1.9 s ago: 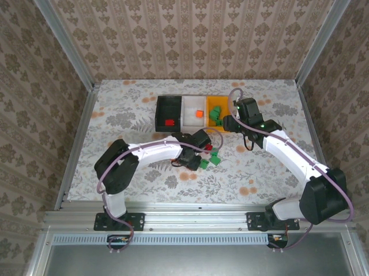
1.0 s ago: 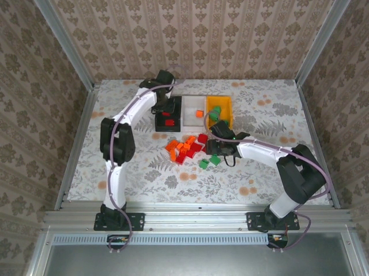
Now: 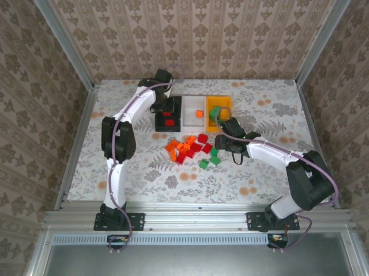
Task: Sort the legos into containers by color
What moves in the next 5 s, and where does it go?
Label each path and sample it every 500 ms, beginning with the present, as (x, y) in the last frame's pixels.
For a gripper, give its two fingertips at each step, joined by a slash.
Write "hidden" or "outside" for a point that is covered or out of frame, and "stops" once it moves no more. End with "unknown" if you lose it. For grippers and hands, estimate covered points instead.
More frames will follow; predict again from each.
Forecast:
green lego brick: (204, 164) (204, 164) (204, 164) hidden hidden hidden hidden (223, 118) stops
robot's left gripper: (165, 110)/(170, 111) (166, 116)/(174, 116) (163, 104)/(181, 104) (152, 114)/(169, 109) (154, 114)/(170, 108) (154, 113)/(170, 108) (164, 120)/(178, 112) (175, 123)/(188, 114) stops
robot's right gripper: (219, 142)/(231, 143) (209, 153)/(221, 152) (204, 158)/(216, 157) (199, 167)/(211, 169) (193, 163)/(204, 163) (197, 163)/(203, 162) (212, 119)/(218, 119) (218, 111)/(227, 111) (213, 132)/(226, 130) (207, 162)/(219, 157) (213, 162)/(218, 159)

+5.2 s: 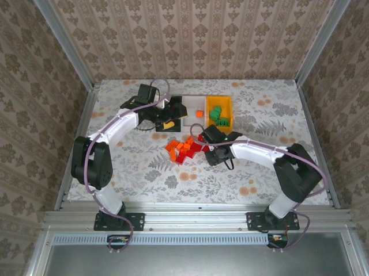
orange lego brick: (173, 155) (173, 155) (173, 155) (173, 155) (173, 156) (174, 143) (177, 123) (188, 111) (194, 120) stops
red lego brick: (180, 158) (180, 158) (180, 158) (180, 158) (183, 161) (185, 164) (187, 165) stops
robot's left gripper: (174, 124)/(187, 116) (170, 124)/(184, 116) (165, 125)/(180, 119) (166, 154)/(178, 154) (169, 155)/(178, 155) (170, 155)/(174, 154) (165, 119)/(169, 119) (188, 106)/(192, 107) (186, 110)/(200, 111) (163, 145)/(176, 149) (161, 148)/(173, 154)
robot's right gripper: (212, 160)/(217, 157) (219, 115)/(225, 114) (219, 111)/(231, 110) (227, 125)/(239, 125) stops

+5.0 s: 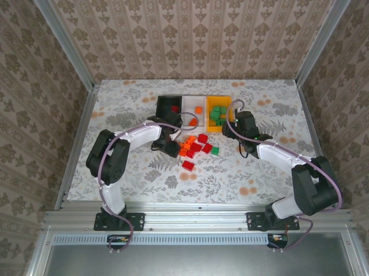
robot's left gripper: (161, 148)/(173, 154) (162, 143)/(173, 148) (168, 145)/(174, 148) (168, 144)/(173, 147) (188, 108)/(194, 111) (197, 109)/(202, 111) (197, 108)/(202, 110) (194, 106)/(204, 110) (174, 140)/(192, 144) (181, 161)/(199, 167) (182, 164)/(194, 169)
robot's right gripper: (226, 125)/(238, 126) (226, 126)/(237, 127) (226, 127)/(237, 128) (226, 127)/(237, 128) (229, 129)/(240, 131) (233, 127)/(244, 130) stops

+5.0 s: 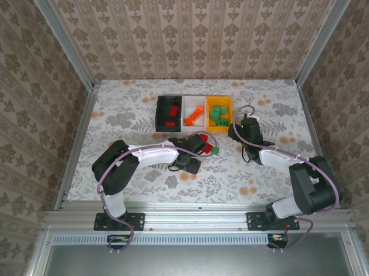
robot's left gripper: (182, 164)/(194, 169) (184, 161)/(192, 165) (162, 108)/(170, 108) (160, 111)/(176, 110) (151, 94)/(171, 90) (155, 108)/(171, 102) (154, 103)/(170, 98) (154, 103)/(170, 97) (154, 103)/(170, 97) (162, 111)/(176, 103) (164, 112)/(177, 104)
robot's right gripper: (233, 127)/(244, 130) (232, 127)/(243, 130) (231, 128)/(242, 131) (231, 128)/(241, 131) (210, 137)/(222, 137) (212, 156)/(224, 154) (209, 156)/(221, 154) (213, 151)/(222, 150) (220, 147)/(225, 147) (216, 110)/(222, 110) (216, 111)/(226, 110)

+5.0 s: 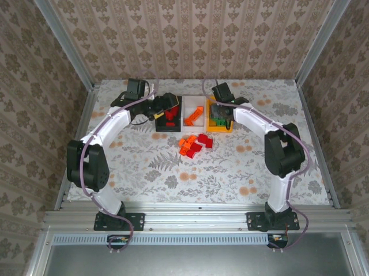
square red lego brick: (209, 143) hidden hidden hidden hidden hidden hidden hidden (175, 117) stops
robot's left gripper: (164, 112)/(177, 104) (165, 116)/(177, 105) (161, 117)/(172, 105) (161, 117)/(172, 105) (161, 117)/(172, 105) (149, 114)/(159, 101) (142, 114)/(152, 99) (147, 113)/(156, 99) (160, 116)/(170, 104) stops
robot's right gripper: (215, 111)/(226, 110) (201, 141)/(211, 139) (203, 140)/(214, 139) (206, 142)/(217, 142) (209, 144)/(215, 144) (185, 121)/(190, 120) (168, 117)/(176, 114) (181, 125)/(190, 122) (191, 153)/(201, 148) (186, 154)/(194, 148) (186, 155)/(192, 150)

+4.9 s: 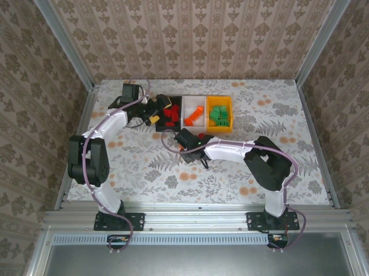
robot's left gripper: (159, 117)/(170, 105) (159, 117)/(170, 105) (159, 117)/(170, 105) (155, 116)/(165, 103) (148, 115)/(158, 101) (145, 113)/(154, 99) (156, 114)/(165, 100) (158, 114)/(168, 101) (158, 115)/(168, 102) (158, 115)/(168, 102) (154, 114)/(163, 100)
robot's right gripper: (186, 154)/(193, 149) (187, 155)/(192, 150) (189, 155)/(193, 152) (186, 148)/(190, 145) (169, 120)/(173, 118) (165, 112)/(172, 109) (191, 139)/(203, 133) (198, 152)/(210, 145) (194, 149)/(204, 144) (193, 148)/(198, 145) (188, 135)/(193, 132)

